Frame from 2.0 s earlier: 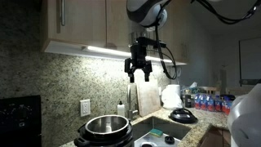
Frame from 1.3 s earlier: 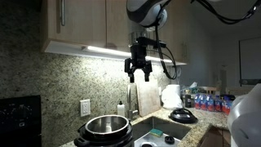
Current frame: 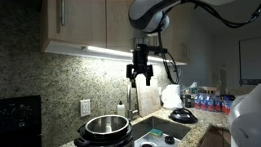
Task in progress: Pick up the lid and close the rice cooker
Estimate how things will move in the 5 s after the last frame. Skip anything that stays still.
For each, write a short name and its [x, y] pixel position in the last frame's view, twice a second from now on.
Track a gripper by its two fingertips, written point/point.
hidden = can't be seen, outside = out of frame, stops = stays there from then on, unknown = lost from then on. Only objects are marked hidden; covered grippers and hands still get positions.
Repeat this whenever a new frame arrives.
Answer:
gripper: [148, 86]/[135, 88] [162, 94]/[150, 98] [177, 91]/[167, 94] [176, 91]/[166, 94] [175, 90]/[165, 92] [178, 93]/[167, 92] [177, 94]/[165, 92] [174, 94]/[163, 92] [177, 105]/[167, 102] [181, 106]/[171, 102] [179, 105]/[170, 101]

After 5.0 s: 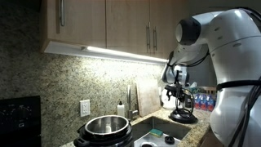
black cooker lid: [184, 116] [184, 116] [184, 116] [184, 116] [184, 116] [184, 116] [183, 116] [182, 116] [182, 115] [181, 115] [179, 113]
gripper: [179, 105]/[170, 101] [173, 104]/[166, 98] [179, 106]/[172, 99] [181, 108]/[175, 101] [181, 110]/[174, 103] [183, 112]/[177, 105] [183, 111]/[177, 105] [180, 111]/[176, 106] [179, 110]/[178, 109] [178, 109]/[178, 109] [175, 107]/[175, 107]

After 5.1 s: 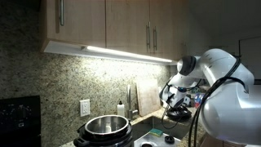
black cooker lid: [179, 113] [183, 111] [178, 114] [172, 113] [171, 116] [167, 114] [163, 112] [161, 111] [160, 110] [158, 111] [153, 111]
gripper: [175, 107]/[175, 106] [179, 105]/[178, 104] [172, 107]/[172, 107] [167, 106]/[167, 105] [166, 108]/[166, 108] [159, 107]/[159, 106] [155, 106]/[155, 106] [154, 102]/[154, 101] [154, 100]/[154, 100] [153, 106]/[153, 106] [145, 104]/[145, 104]

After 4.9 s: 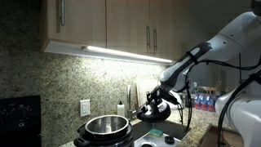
black cooker lid: [154, 112] [150, 107] [148, 100] [139, 103] [130, 107] [124, 111] [117, 116] [111, 119] [106, 123] stops
gripper: [147, 105]/[147, 105] [143, 99]/[143, 99] [144, 91]/[143, 91] [137, 90]/[137, 90] [126, 96]/[125, 96] [118, 103]/[118, 103] [112, 108]/[112, 108] [107, 109]/[107, 108] [101, 112]/[101, 112] stops

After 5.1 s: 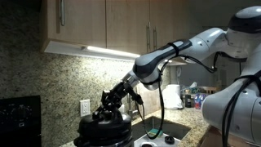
black cooker lid: [105, 124] [104, 124] [104, 124] [104, 124] [104, 125] [104, 125] [103, 124] [102, 124] [97, 121] stops
black and steel rice cooker: [105, 133] [105, 133] [104, 133] [104, 133] [104, 134] [103, 134] [102, 133] [101, 133] [99, 132] stops
gripper: [100, 113]/[100, 112] [99, 112]/[98, 112] [99, 112]/[99, 112] [101, 111]/[101, 111] [101, 111]/[101, 110] [101, 110]/[101, 110] [102, 109]/[101, 109] [101, 109]/[101, 108] [95, 106]/[95, 105] [94, 107]/[93, 107] [96, 107]/[96, 107]

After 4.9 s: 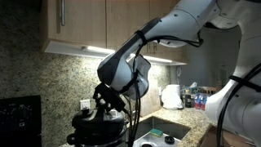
black cooker lid: [98, 120] [98, 121] [97, 120] [95, 120] [93, 120] [91, 121] [91, 122] [91, 119] [91, 116] [93, 120] [94, 122]
black and steel rice cooker: [99, 132] [99, 132] [97, 131] [94, 131] stops
gripper: [97, 107]/[96, 107] [96, 107]/[96, 107] [95, 107]/[95, 107] [94, 106]/[94, 106] [92, 107]/[92, 106] [90, 107]/[89, 106] [88, 108]/[88, 107] [88, 105]/[88, 105] [89, 101]/[89, 101] [90, 105]/[90, 104] [93, 108]/[93, 108]

